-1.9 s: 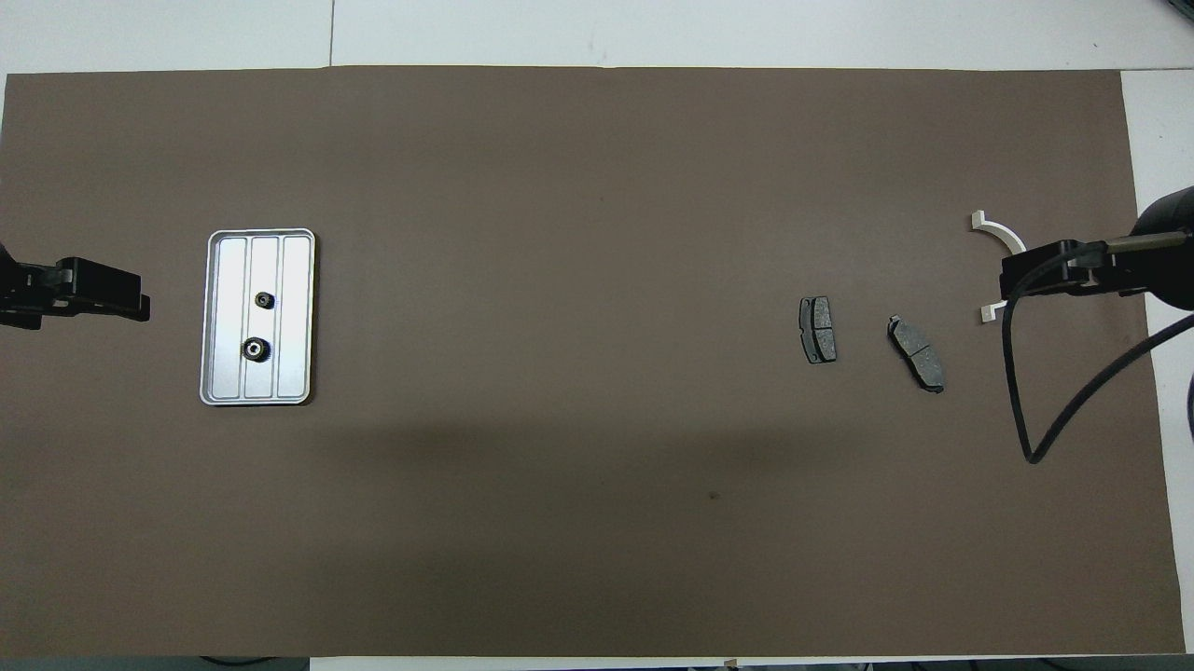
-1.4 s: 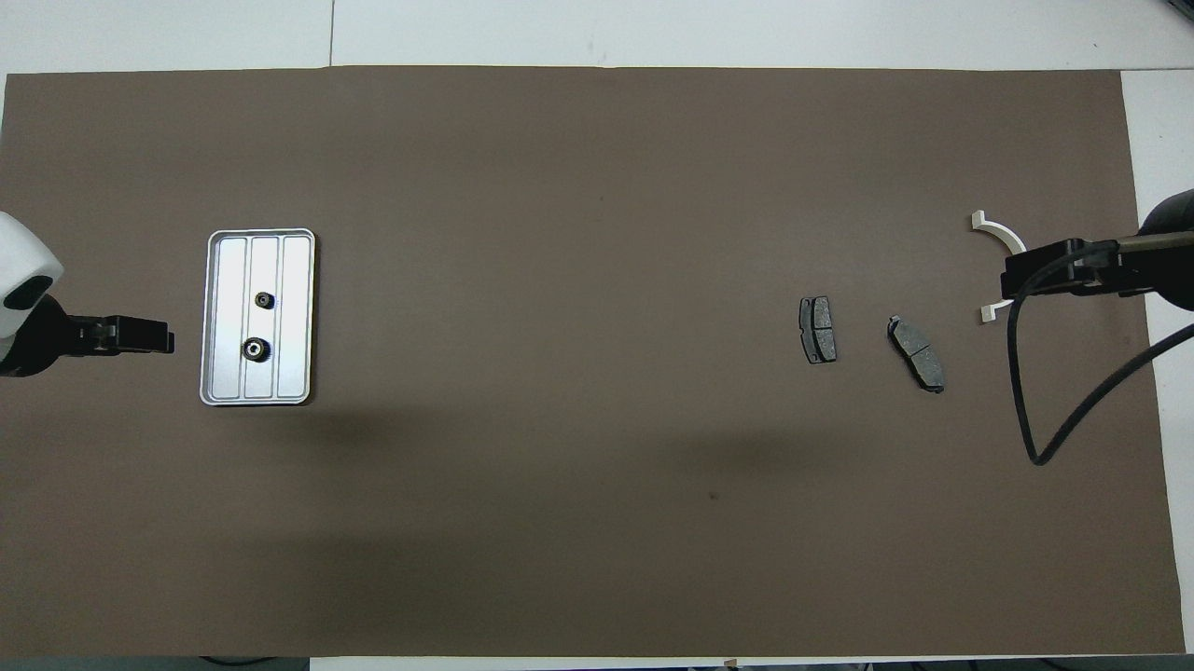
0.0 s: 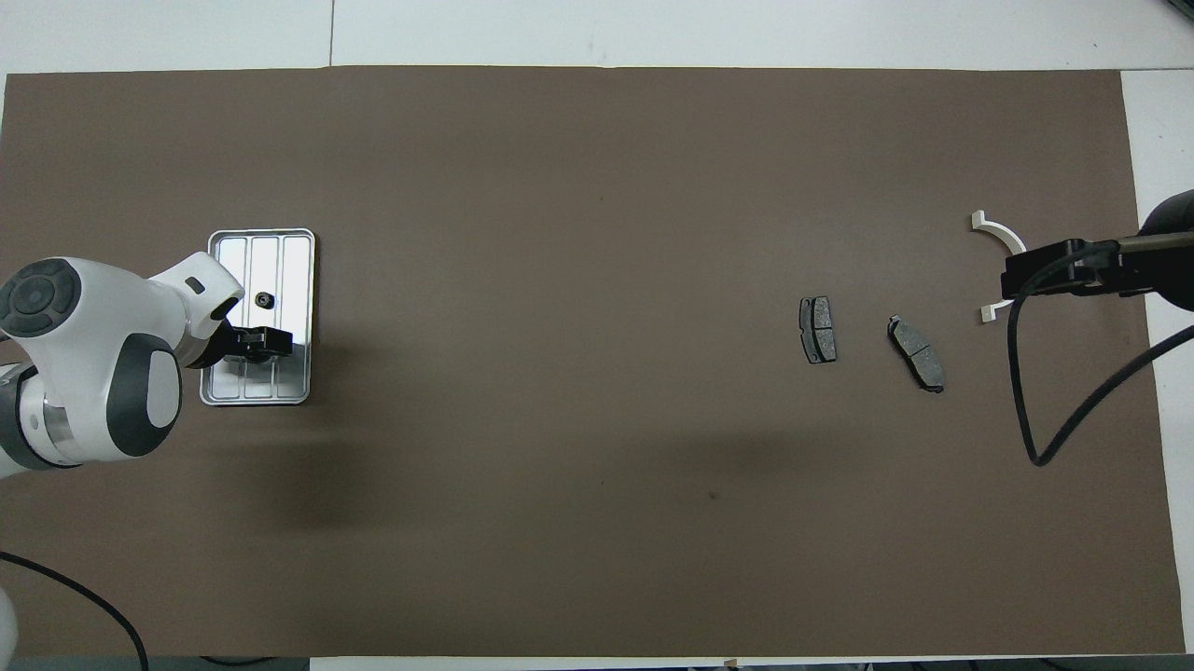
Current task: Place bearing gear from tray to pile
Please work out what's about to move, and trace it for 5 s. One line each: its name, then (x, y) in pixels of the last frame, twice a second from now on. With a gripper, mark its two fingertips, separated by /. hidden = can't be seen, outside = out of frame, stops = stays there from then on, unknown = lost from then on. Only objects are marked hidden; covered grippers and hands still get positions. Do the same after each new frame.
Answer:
larger black bearing gear: (256, 349) (254, 347) (252, 345) hidden hidden hidden hidden hidden (537, 341) hidden hidden
robot's left gripper: (281, 347)/(216, 349) (269, 346)/(238, 348) (303, 303)/(278, 310) (517, 336)/(493, 347) (545, 336)/(524, 347) (549, 323)/(506, 345) (426, 283)/(352, 307) (225, 261)/(146, 272) (250, 271)/(180, 279) (271, 288)/(205, 296) (279, 297)/(214, 304)
robot's right gripper: (1120, 283)/(1009, 286) (1117, 276)/(1006, 279) (1116, 275)/(1006, 279) (1118, 266)/(1008, 270) (1084, 270)/(975, 278) (1026, 283)/(930, 280) (850, 292)/(764, 272) (686, 324)/(619, 291) (604, 347)/(546, 313) (576, 349)/(521, 315) (565, 359)/(516, 331)

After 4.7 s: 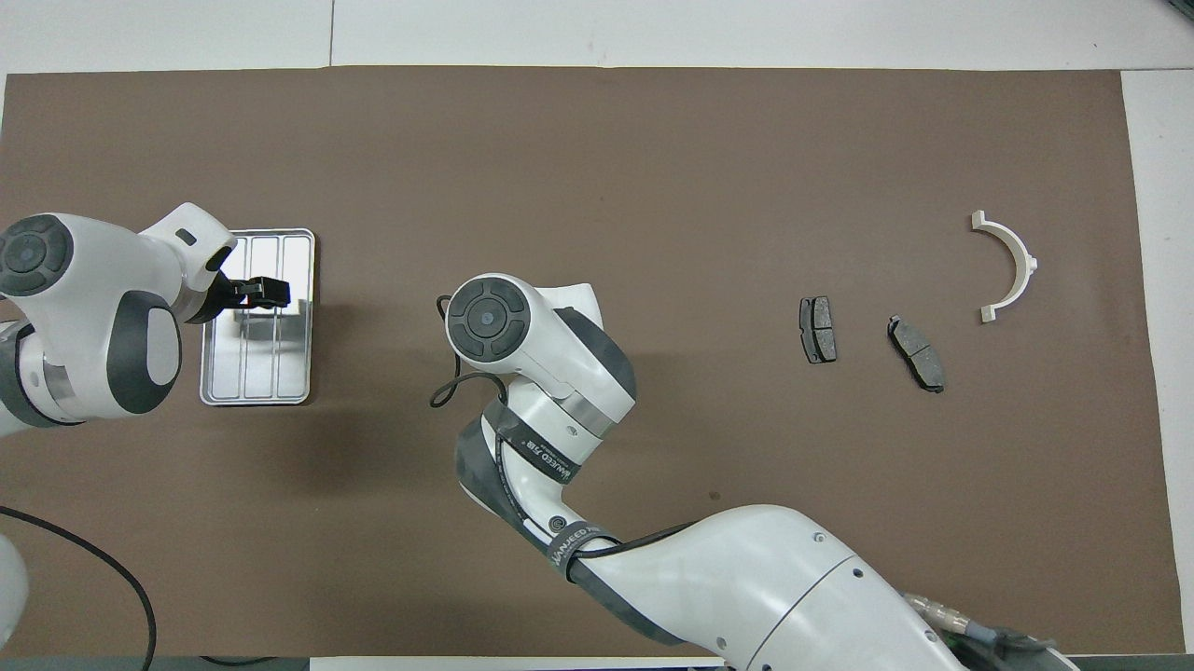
smaller black bearing gear: (265, 298) (265, 298) (265, 298) (263, 298) hidden hidden hidden hidden (552, 350) (552, 350) hidden
robot's left gripper: (276, 296)/(212, 304) (280, 294)/(216, 301) (277, 295)/(235, 300) (264, 298)/(248, 300) (220, 256)/(200, 261) (515, 321)/(497, 330) (544, 328)/(530, 336) (555, 342)/(541, 350) (564, 309)/(515, 337) (260, 197)/(170, 231) (130, 280)/(34, 298)
robot's right gripper: (569, 356)/(515, 324) (563, 357)/(516, 329) (549, 344)/(527, 332) (566, 335)/(546, 323) (743, 243)/(713, 239) (917, 182)/(887, 188) (909, 196)/(884, 201) (899, 196)/(875, 201) (917, 192)/(863, 203) (863, 215)/(790, 218) (642, 329)/(576, 293)

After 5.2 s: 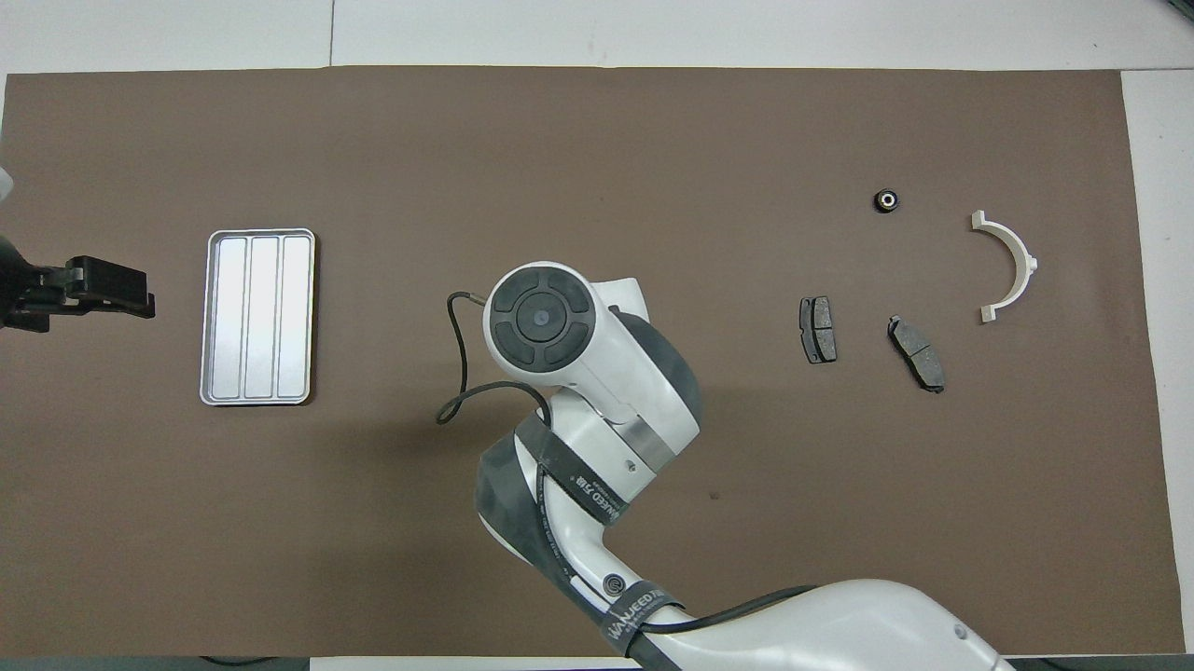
robot's left gripper: (138, 304)/(39, 319) (181, 302)/(82, 312) (174, 302)/(74, 312) (164, 301)/(62, 311) stops
robot's right gripper: (593, 361)/(530, 325) (590, 356)/(537, 323) (587, 358)/(539, 328) (575, 357)/(542, 337) (560, 356)/(546, 347) (639, 299)/(621, 293) (815, 210)/(795, 210) (827, 209)/(809, 210) (825, 208)/(808, 209) (855, 195)/(792, 199) (886, 175)/(816, 178)

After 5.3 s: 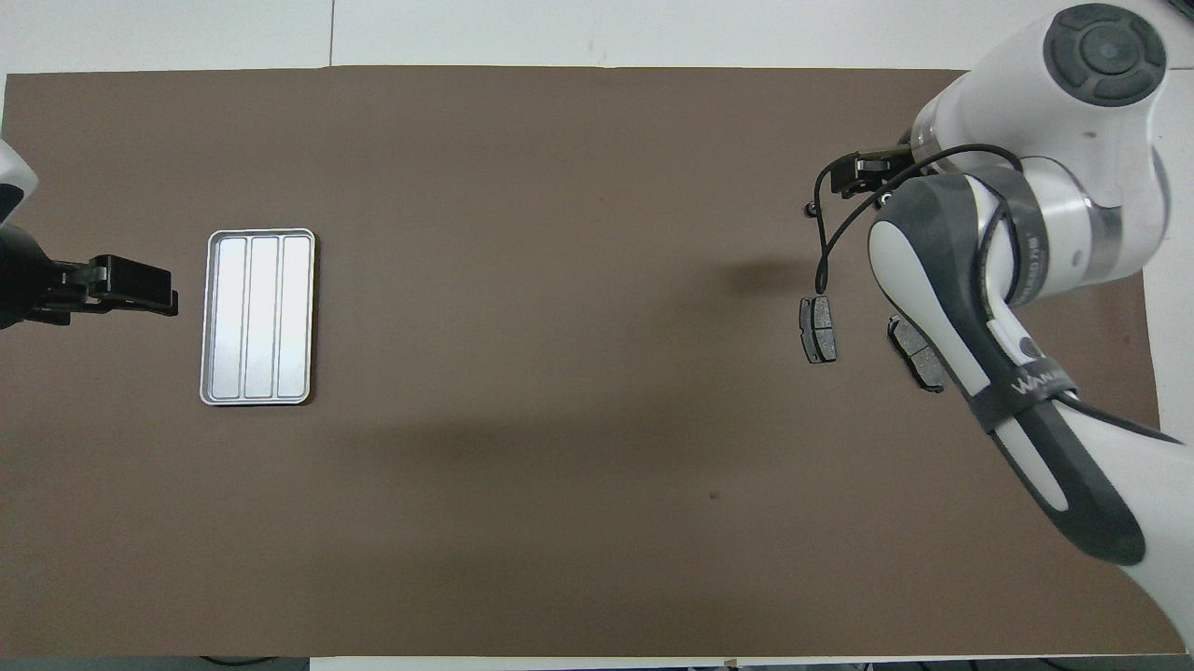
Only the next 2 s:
robot's right gripper: (924, 185)/(846, 188) (1085, 284)/(971, 282) (1108, 350)/(990, 354) (1102, 358)/(989, 361) (1106, 317)/(992, 320)

